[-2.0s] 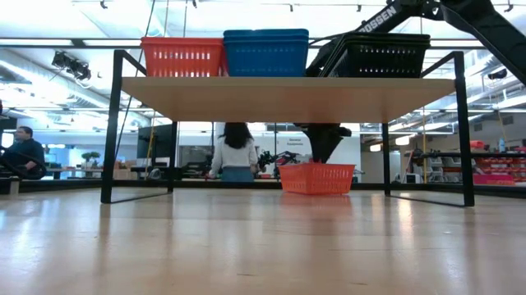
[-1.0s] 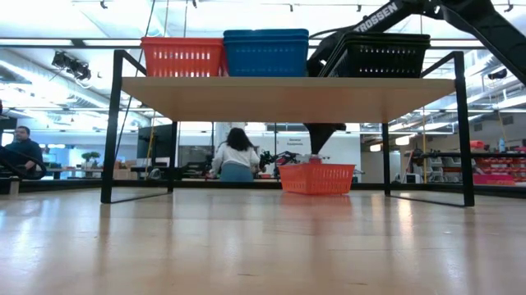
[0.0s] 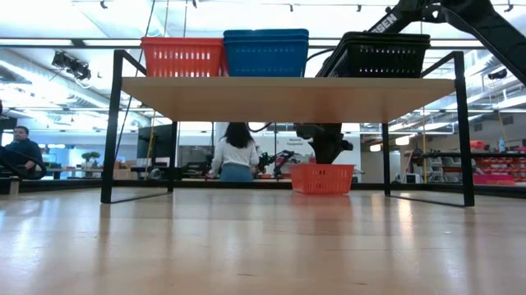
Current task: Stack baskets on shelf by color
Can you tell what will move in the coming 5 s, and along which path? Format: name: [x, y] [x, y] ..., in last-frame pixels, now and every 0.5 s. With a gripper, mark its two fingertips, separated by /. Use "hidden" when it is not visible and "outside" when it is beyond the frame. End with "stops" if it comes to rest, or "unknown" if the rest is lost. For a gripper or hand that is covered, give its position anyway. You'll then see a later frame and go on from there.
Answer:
orange plastic basket: [321, 179] [321, 179] [321, 179] [323, 179] [326, 179] [326, 179] [326, 179] [321, 168] [316, 157] [302, 103] [282, 21]
robot's right gripper: [319, 175]/[320, 175] [314, 166]/[314, 166] [326, 160]/[335, 166] [316, 177]/[328, 183] [319, 185]/[326, 187] [312, 159]/[315, 160] [327, 158]/[336, 155] [344, 188]/[352, 186] [346, 182]/[346, 182] [328, 120]/[328, 120] [297, 41]/[297, 41]

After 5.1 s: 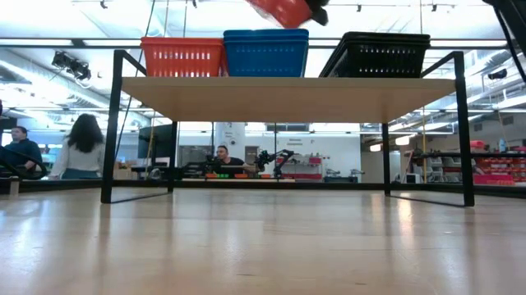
orange plastic basket: [278, 5] [251, 4] [198, 11] [186, 32] [183, 48] stops
stack of blue baskets: [266, 53] [266, 53] [266, 53] [268, 53] [269, 53] [269, 53] [272, 53] [276, 53] [282, 53] stops
robot's right gripper: [288, 31]/[288, 31] [259, 28]/[259, 28] [224, 49]/[224, 49] [211, 75]/[213, 79] [233, 7]/[237, 22] outside/[308, 11] [285, 40]/[286, 49] [299, 62]/[299, 70] [288, 32]/[288, 43] outside outside

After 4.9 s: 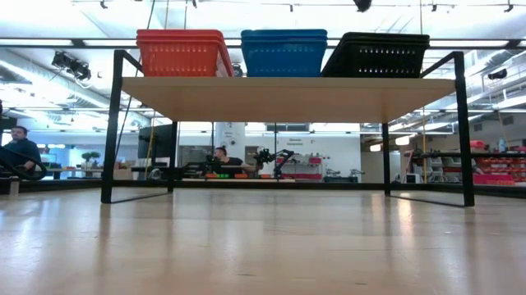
robot's left gripper: outside outside outside [131, 11]/outside [123, 46]/[111, 35] [127, 44]/[116, 33] stops
robot's right gripper: outside [378, 2]/[368, 22] [437, 4]/[417, 25] [437, 53]/[418, 69] [442, 51]/[422, 67] [444, 47]/[422, 64] [419, 46]/[408, 65] stops

